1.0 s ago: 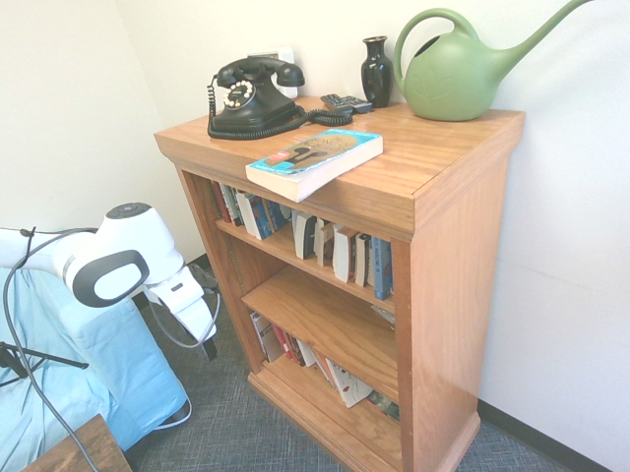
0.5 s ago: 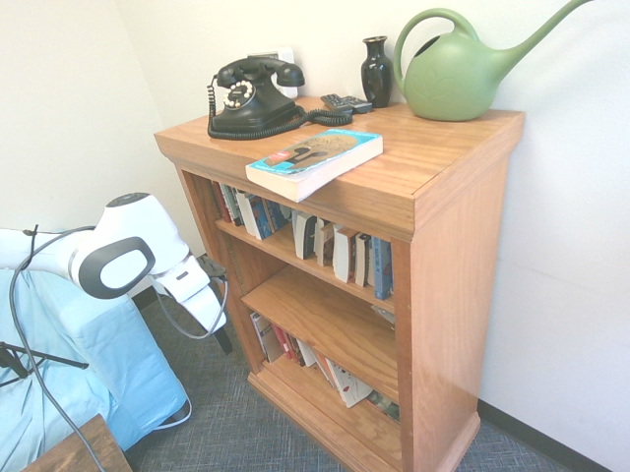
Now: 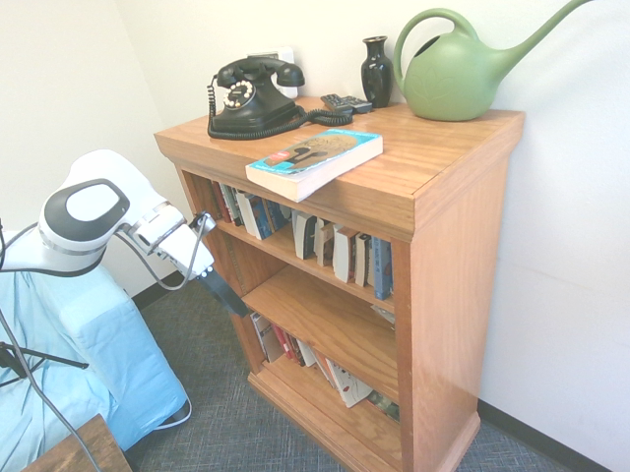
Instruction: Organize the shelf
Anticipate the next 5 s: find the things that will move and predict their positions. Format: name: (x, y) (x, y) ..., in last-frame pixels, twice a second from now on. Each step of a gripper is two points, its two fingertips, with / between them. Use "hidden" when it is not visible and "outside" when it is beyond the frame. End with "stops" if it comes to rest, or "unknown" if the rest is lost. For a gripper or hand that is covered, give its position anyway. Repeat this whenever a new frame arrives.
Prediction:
blue and gold paperback book: (315, 162) (315, 162) (315, 162) (315, 162) (315, 162) (315, 162) (315, 162) (315, 162) (315, 158) (301, 153) (271, 168)
gripper: (243, 316)/(234, 312) (229, 254)/(235, 273) (209, 204)/(224, 243) (231, 185)/(243, 226) (252, 176)/(262, 216) (268, 169)/(276, 208) (279, 165)/(286, 204) (281, 172)/(285, 197) (283, 178)/(285, 188) (280, 173)/(281, 179) (238, 219)/(239, 220)

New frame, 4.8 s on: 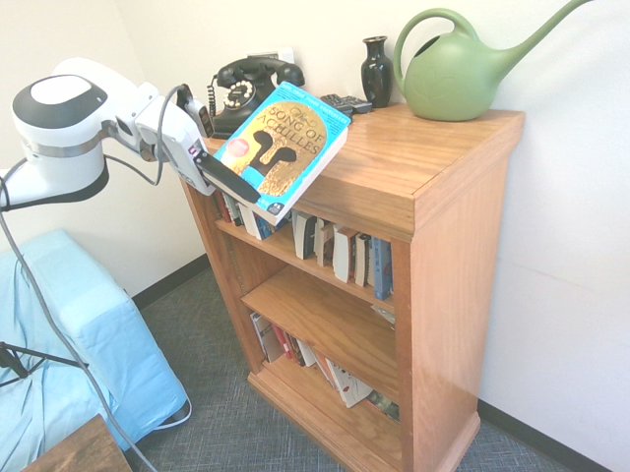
blue and gold paperback book: (281, 151) (257, 193) (233, 235) (229, 251) (241, 242) (247, 236) (253, 233) (258, 230) stops
gripper: (256, 196)/(256, 199) (213, 272)/(213, 271) (201, 302)/(199, 301) (211, 292)/(208, 290) (223, 277)/(219, 275) (227, 264)/(223, 262) (241, 265)/(238, 264) (246, 256)/(242, 255) (249, 249)/(246, 249) (245, 249)/(242, 248) (244, 249)/(241, 247)

